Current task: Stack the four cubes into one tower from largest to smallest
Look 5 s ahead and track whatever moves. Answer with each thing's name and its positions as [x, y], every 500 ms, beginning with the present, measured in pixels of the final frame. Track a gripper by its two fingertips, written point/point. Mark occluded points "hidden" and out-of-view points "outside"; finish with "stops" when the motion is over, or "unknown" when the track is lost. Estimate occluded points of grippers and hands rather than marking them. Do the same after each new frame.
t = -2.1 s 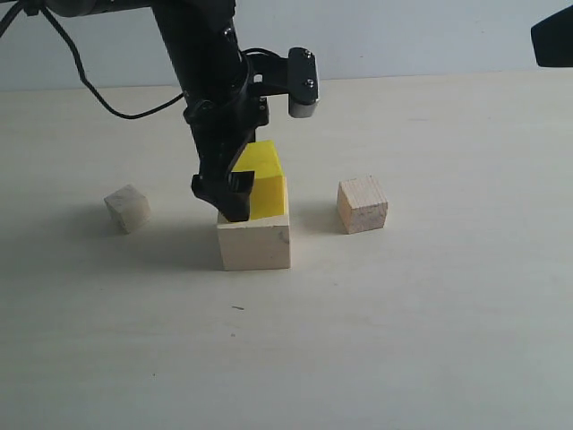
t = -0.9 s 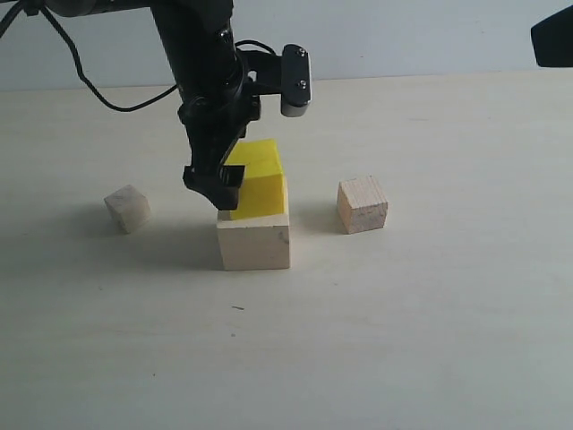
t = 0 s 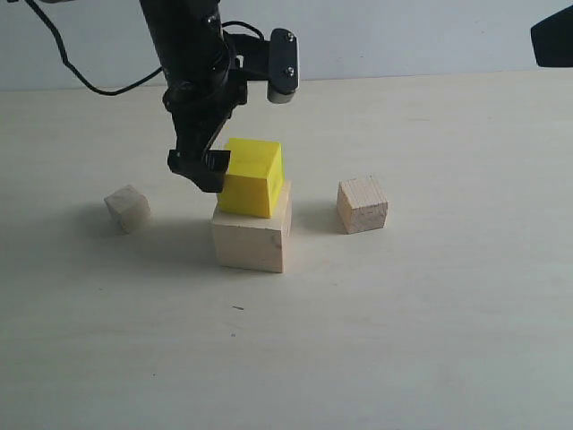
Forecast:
medium wooden cube: [363, 204] [363, 204] [363, 204] [363, 204] [363, 204] [363, 204] [363, 204] [363, 204] [363, 204] [363, 204] [365, 183]
robot's left gripper: [224, 120]/[215, 192] [218, 81]/[231, 152] outside outside/[90, 13] outside/[35, 57] outside/[32, 54] outside/[33, 53] outside/[35, 51] stops
robot's right gripper: [529, 48]/[529, 48] [518, 57]/[518, 57] [437, 87]/[437, 87] [379, 161]/[411, 150] [348, 190]/[396, 178] [334, 177]/[382, 169] [329, 188]/[377, 176] [339, 194]/[386, 181] [336, 190]/[384, 178] [339, 223]/[384, 211] [340, 222]/[379, 212]

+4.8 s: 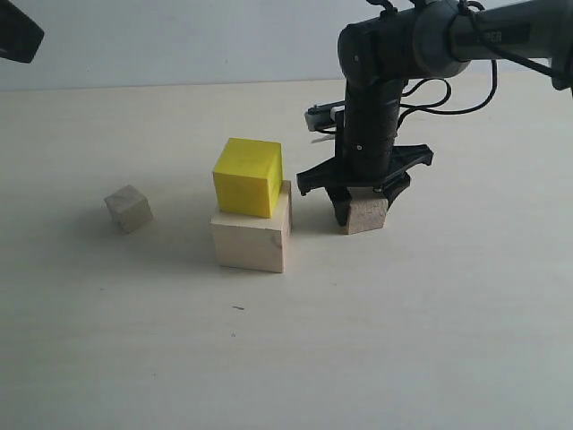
medium wooden cube: [364, 204] [368, 151] [376, 113] [368, 79] [322, 76] [256, 112] [242, 125] [241, 126] [241, 122] [229, 133] [227, 133]
robot's left gripper: outside/[36, 50] outside/[37, 50] outside/[37, 50] outside/[51, 61] outside/[65, 93] outside/[75, 95] outside/[77, 107] outside/[77, 106] stops
robot's right gripper: [339, 222]/[380, 212] [343, 169]/[381, 156] [363, 98]/[397, 84] [344, 95]/[372, 70] [296, 93]/[316, 71] [227, 146]/[236, 115] [222, 156]/[231, 128] [219, 147]/[230, 120] [219, 144]/[230, 117] [208, 153]/[220, 126] [207, 156]/[220, 129]

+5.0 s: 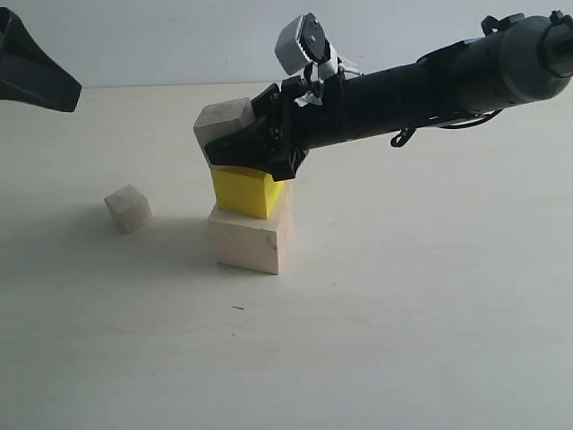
medium wooden cube: [227, 133] [229, 135] [235, 143] stops
robot's left gripper: outside/[78, 102] outside/[77, 102] outside/[77, 102] outside/[78, 101] outside/[78, 101] outside/[78, 93] outside/[82, 66] [12, 51]/[96, 43] [52, 125]/[128, 131] [85, 150]/[147, 173] [94, 174]/[144, 200]
robot's right gripper: [207, 156]/[220, 129] [208, 159]/[221, 131] [214, 179]/[228, 136] [213, 144]/[230, 97] [232, 59]/[258, 26] [271, 11]/[271, 11] [295, 34]/[296, 33] [292, 33]/[292, 33] [291, 35]/[291, 35] [288, 50]/[288, 50] [288, 52]/[288, 52]

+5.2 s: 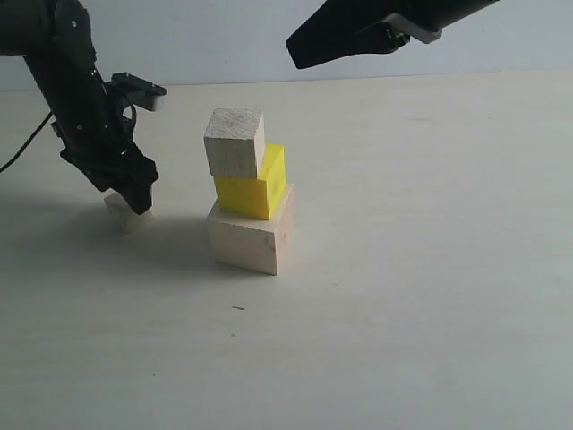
small wooden cube: [128, 209] [128, 209] [128, 209] [126, 153] [125, 98] [123, 68] [171, 65] [204, 67] [219, 71] [230, 82] [233, 92]
robot's left gripper: [108, 187]/[144, 210] [112, 193]/[148, 219] [113, 192]/[148, 219] [121, 206]/[142, 223] [124, 143]/[146, 158] [135, 46]/[142, 56] [187, 46]/[194, 62] [214, 45]/[220, 68] [222, 67]/[228, 89] [249, 76]/[254, 99] [249, 83]/[255, 106]
robot's right gripper: [288, 53]/[288, 53] [287, 57]/[288, 57] [287, 57]/[288, 57] [287, 57]/[288, 57] [287, 57]/[288, 57] outside [403, 4]/[403, 4] [402, 44]/[402, 44] [399, 50]/[400, 50] [396, 58]/[397, 58] [396, 60]/[396, 60]

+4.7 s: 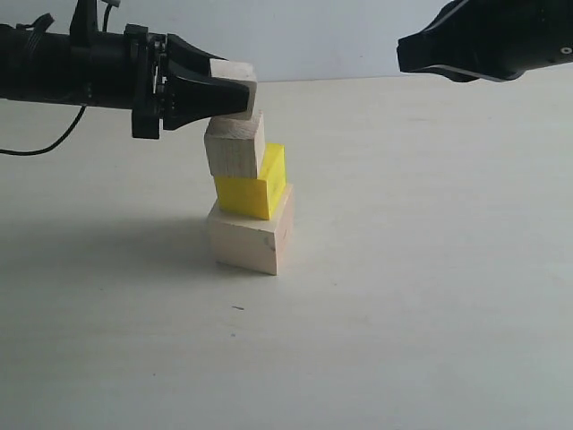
small wooden cube: [233, 89] [234, 94] [232, 100] [228, 106] stops
robot's left gripper: [249, 77]/[254, 100] [250, 87]/[255, 109] [250, 87]/[255, 110] [249, 90]/[255, 124] [249, 80]/[257, 113] [242, 27]/[250, 67] outside [154, 99]/[154, 99] [173, 165]/[173, 165] [171, 177]/[171, 177] [170, 182]/[170, 181]
robot's right gripper: [396, 60]/[396, 60] [396, 60]/[396, 60] [396, 60]/[396, 60] [395, 60]/[396, 60] [395, 61]/[395, 61] [395, 61]/[395, 61] [379, 113]/[379, 113] [365, 176]/[365, 176] [351, 186]/[352, 186] [324, 191]/[325, 191] [296, 207]/[296, 207]

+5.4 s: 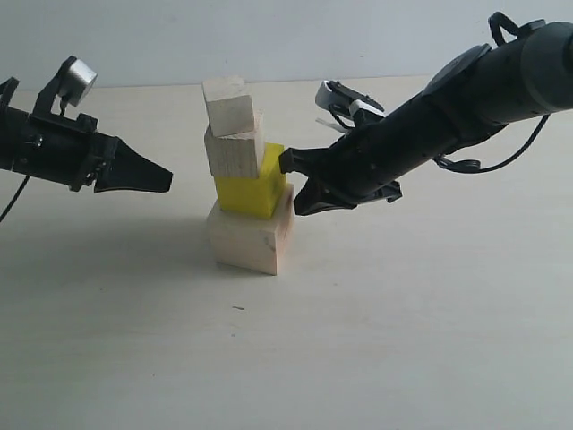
medium wooden cube: [235, 143] [235, 143] [235, 143] [237, 143] [238, 143] [239, 143] [242, 143] [249, 142] stops
small wooden cube: [228, 106] [228, 106] [228, 106] [227, 106] [228, 106] [229, 105] [234, 105] [243, 105] stops
robot's left gripper: [173, 183]/[173, 183] [177, 188]/[177, 188] [186, 173]/[186, 173] [214, 157]/[214, 157] [209, 138]/[210, 138] [210, 133]/[210, 133] [224, 140]/[224, 140] [226, 143]/[226, 143] stops
robot's right gripper: [295, 210]/[295, 210] [288, 204]/[288, 204] [302, 142]/[303, 142] [292, 142]/[293, 142] [285, 144]/[286, 144] [285, 132]/[286, 132] [283, 135]/[283, 136] [278, 150]/[279, 150] [265, 149]/[265, 149] [288, 142]/[288, 142] [280, 151]/[280, 151]

